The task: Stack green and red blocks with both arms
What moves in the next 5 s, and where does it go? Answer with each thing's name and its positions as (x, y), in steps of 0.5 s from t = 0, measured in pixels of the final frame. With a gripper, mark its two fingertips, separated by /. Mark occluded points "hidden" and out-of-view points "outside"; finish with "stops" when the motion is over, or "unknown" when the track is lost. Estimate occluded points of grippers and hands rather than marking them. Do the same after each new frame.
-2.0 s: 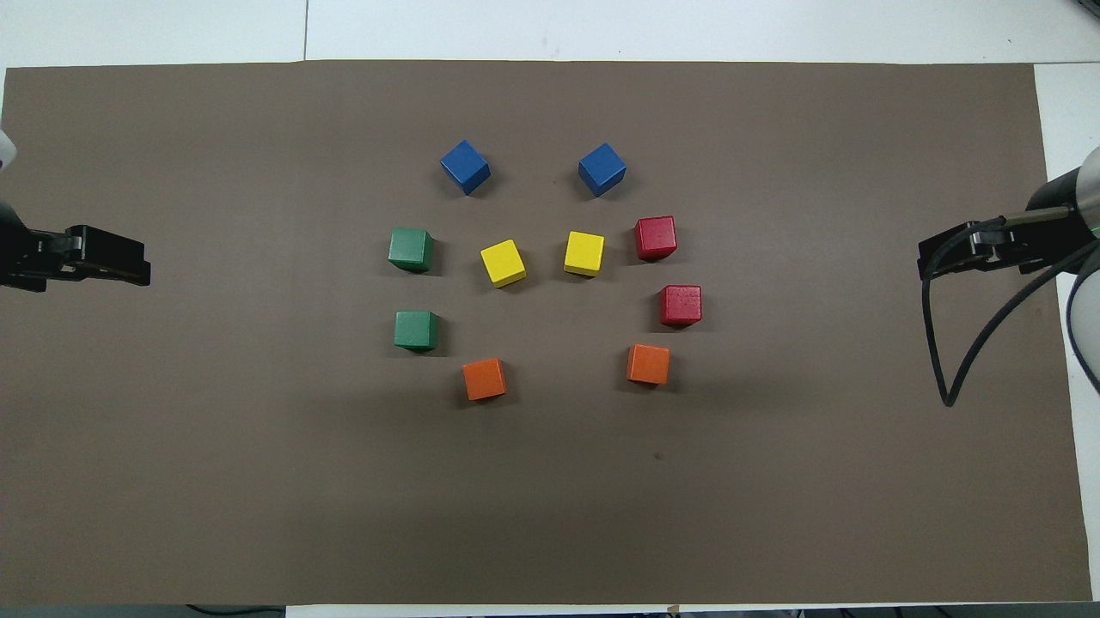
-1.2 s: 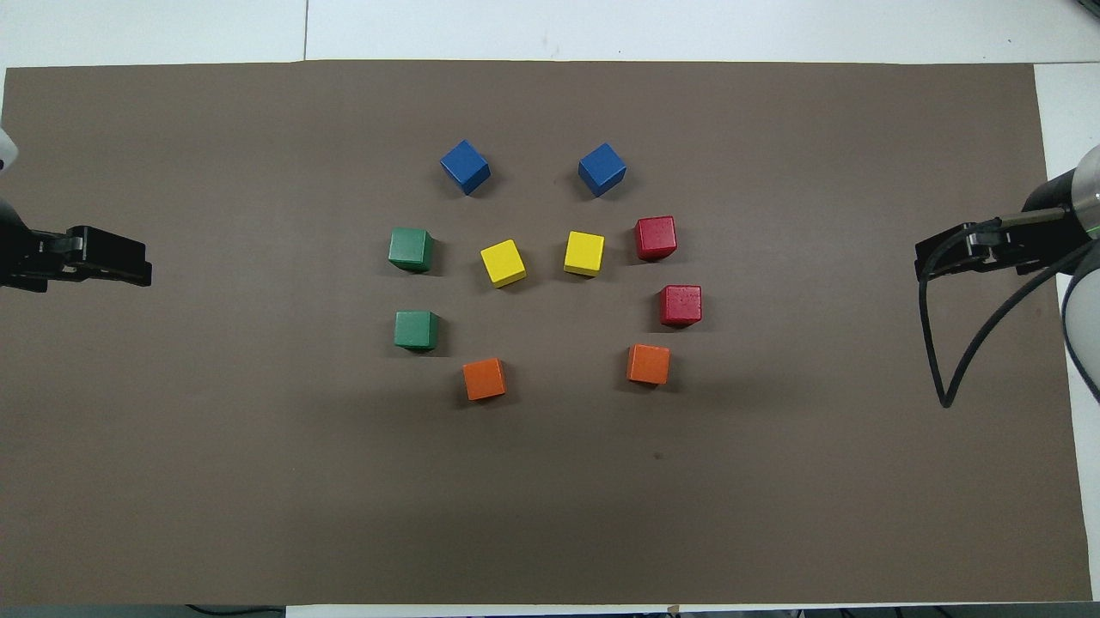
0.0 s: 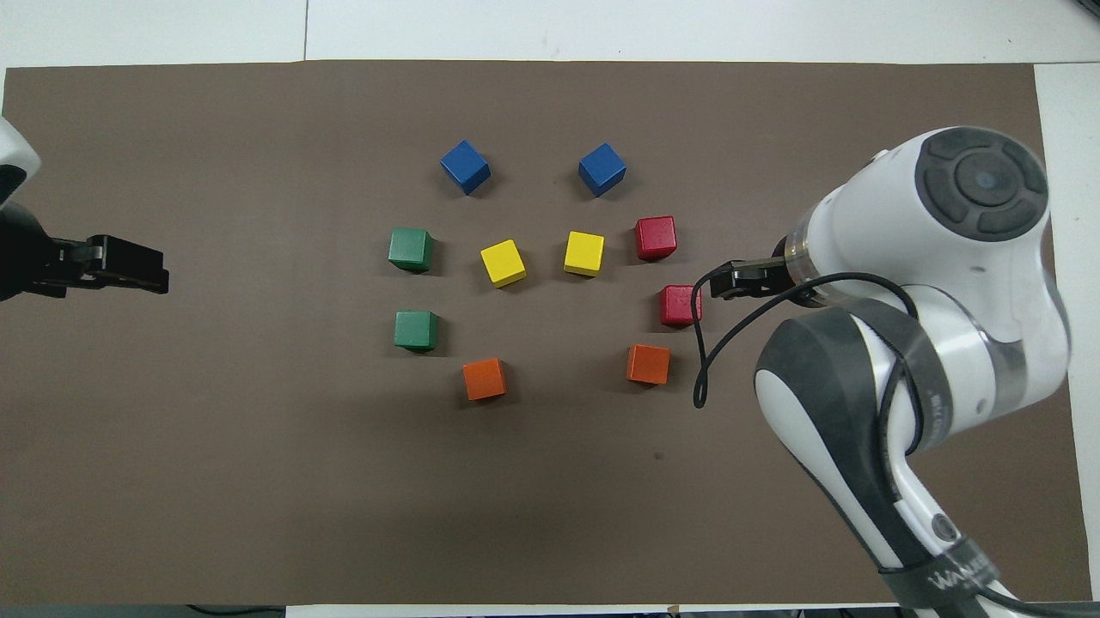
green block: (414, 330) (414, 330) (414, 330) (414, 330) (414, 330) (414, 330) (414, 330) (411, 327) (363, 317) (187, 305) (146, 324)
red block: (681, 304) (681, 304) (681, 304) (681, 304) (681, 304) (715, 283) (833, 251) (854, 252) stops
robot's left gripper: (225, 286)/(134, 286) (326, 323)/(247, 316) (379, 318)/(307, 314) (414, 317)/(348, 316) (432, 317)/(370, 318) (448, 322)/(389, 323) (445, 325)/(392, 326) (436, 326)/(402, 326) (392, 302)/(356, 305) (191, 295)/(150, 294) (157, 321)/(120, 317)
robot's right gripper: (779, 291)/(708, 294) (742, 296)/(675, 297) (725, 295)/(662, 295) (716, 296)/(655, 297) (698, 300)/(660, 301) (731, 279)/(695, 280) (858, 238)/(821, 244) (872, 242)/(837, 249) (870, 248)/(836, 254) stops

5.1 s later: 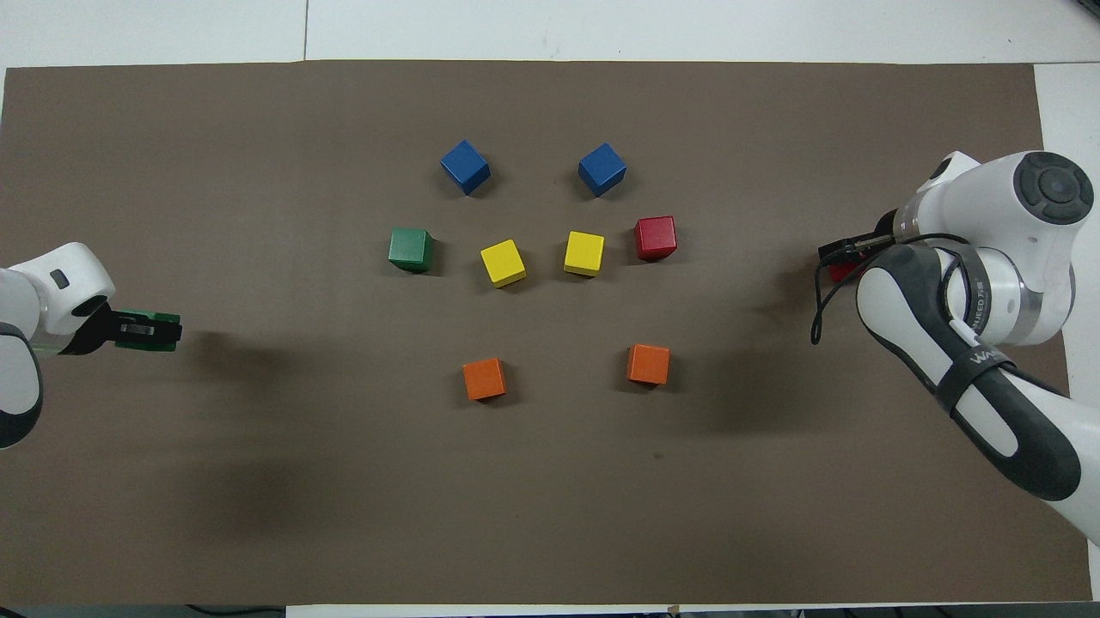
green block: (148, 331) (165, 328) (178, 325) stops
green block: (409, 249) (409, 249) (409, 249) (409, 249) (409, 249) (409, 249) (409, 249) (409, 249) (409, 249) (409, 252) (373, 250)
red block: (655, 237) (655, 237) (655, 237) (655, 237) (655, 237) (655, 237) (655, 237) (667, 232) (799, 229) (896, 236) (893, 237)
robot's left gripper: (170, 329)/(134, 325) (186, 323)/(152, 319) (198, 324)/(165, 320) (198, 324)/(165, 320) (194, 309)/(134, 301) (268, 231)/(197, 229) (403, 233)/(338, 227) (427, 222)/(367, 213) (434, 239)/(376, 229) (431, 247)/(387, 239) (421, 250)/(387, 244)
robot's right gripper: (884, 248)/(828, 258) (899, 216)/(831, 228) (759, 221)/(691, 227) (724, 211)/(659, 214) (698, 229)/(636, 235) (697, 240)/(637, 246) (684, 239)/(628, 245) (687, 234)/(652, 238) (823, 222)/(783, 229) (929, 239)/(889, 248) (916, 238)/(877, 246)

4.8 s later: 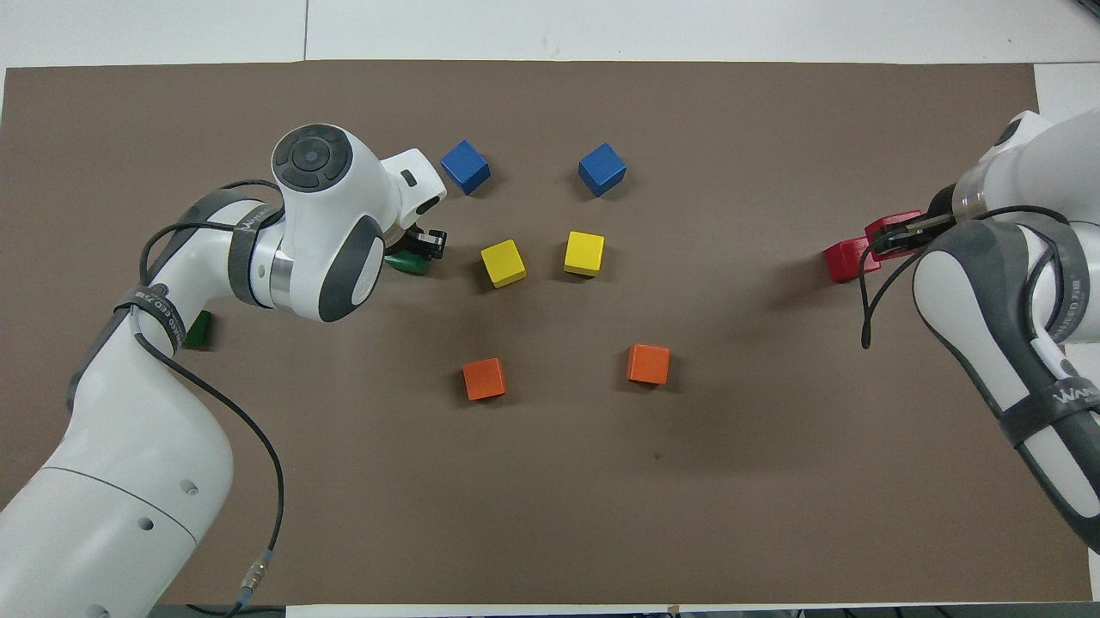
green block: (409, 252) (293, 243) (133, 291) (122, 310) (137, 319) (145, 319) stops
red block: (896, 235) (888, 241) (881, 242) (877, 242) (868, 244) stops
robot's left gripper: (425, 250)/(391, 244) (338, 233)/(299, 232) (136, 288)/(94, 284) (146, 311)/(107, 307) (157, 317)/(120, 312) (167, 316)/(130, 311) (169, 317)/(132, 312) (169, 316)/(133, 311) (179, 316)/(117, 307) (121, 279)/(49, 269) (72, 246)/outside
robot's right gripper: (921, 237)/(881, 245) (911, 244)/(873, 253) (905, 246)/(867, 254) (899, 245)/(862, 253) (891, 246)/(855, 254) (890, 247)/(854, 255) (891, 247)/(853, 255) (907, 242)/(844, 257) (943, 228)/(872, 245) (1008, 265)/(920, 284) (1027, 258)/(937, 274)

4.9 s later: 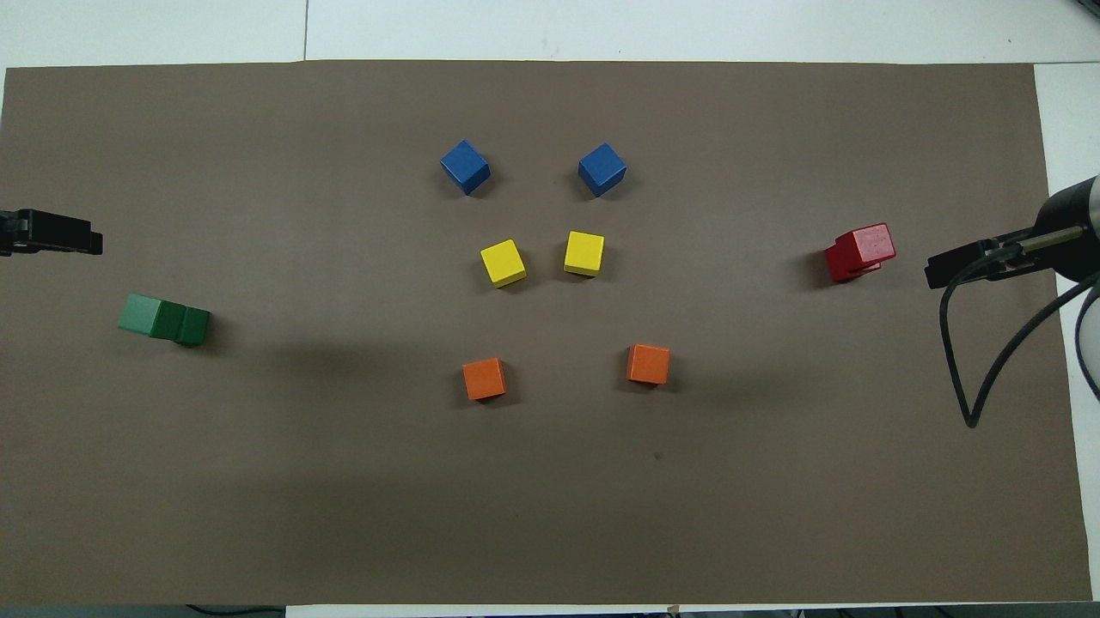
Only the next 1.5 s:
robot's left gripper: (84, 243)/outside (33, 274)/outside (59, 303)/outside (73, 306)/outside

